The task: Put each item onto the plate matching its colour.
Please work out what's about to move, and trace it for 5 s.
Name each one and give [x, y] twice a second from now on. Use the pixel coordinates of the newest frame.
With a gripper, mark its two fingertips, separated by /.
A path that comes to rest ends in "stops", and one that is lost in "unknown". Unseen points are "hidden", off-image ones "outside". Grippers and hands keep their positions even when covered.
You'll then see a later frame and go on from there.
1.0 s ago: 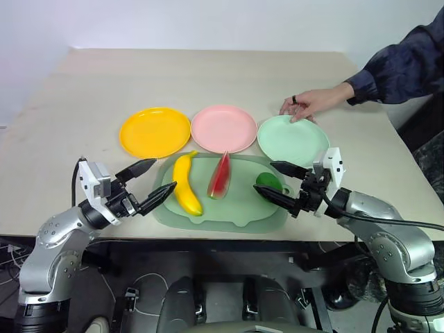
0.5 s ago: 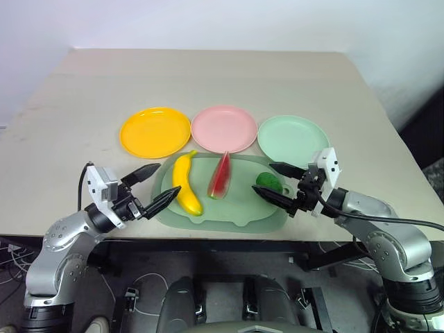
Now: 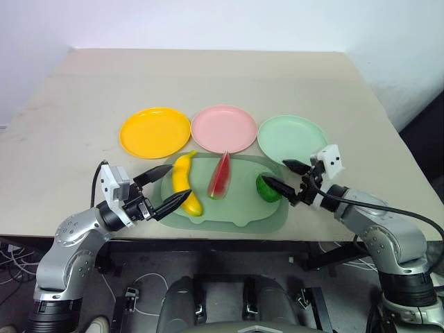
green lime: [269, 187] [270, 185] [279, 141] [296, 131] [301, 142] [299, 142] [299, 142] hidden [299, 142] hidden [299, 142]
left gripper: [173, 165]/[191, 189] [173, 163]/[192, 187] [173, 164]/[191, 188] [170, 169]/[190, 193] [167, 171]/[187, 194] [167, 167]/[188, 190] [165, 169]/[187, 191] [161, 172]/[185, 194] [162, 169]/[186, 192] stops
right gripper: [282, 161]/[261, 176] [275, 178]/[257, 192] [284, 138]/[267, 151] [298, 128]/[283, 137] [301, 131]/[282, 144] [276, 125]/[260, 152] [219, 148]/[221, 182] [203, 159]/[216, 191] [198, 166]/[215, 194] [209, 165]/[221, 195] [214, 172]/[221, 191]

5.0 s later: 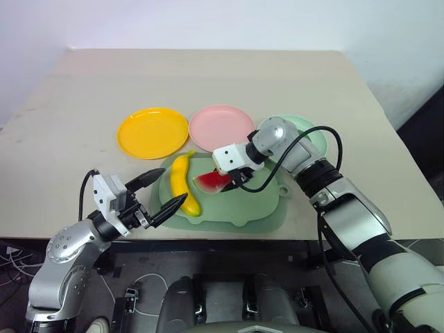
watermelon slice: [214, 182] [211, 152] [210, 129] [211, 132] [215, 134] [218, 134] [222, 134] stops
yellow banana: [182, 185] [181, 185] [178, 186] [177, 186] [178, 185] [179, 185] [183, 185] [184, 185] [184, 185] [165, 153] [146, 130]
left gripper: [165, 169]/[188, 193] [165, 168]/[187, 193] [165, 168]/[187, 192] [164, 169]/[187, 193] [165, 167]/[188, 191] [162, 164]/[187, 181] [159, 162]/[188, 171] [167, 165]/[194, 169] [171, 178]/[192, 180] [152, 148]/[172, 147] [132, 125]/[151, 124]
right gripper: [214, 172]/[221, 191] [211, 144]/[211, 167] [212, 125]/[209, 142] [215, 121]/[208, 138] [236, 105]/[221, 125] [256, 123]/[238, 143] [265, 150]/[250, 172] [275, 162]/[259, 184] [284, 163]/[267, 185] [280, 159]/[264, 181] [275, 155]/[259, 177]

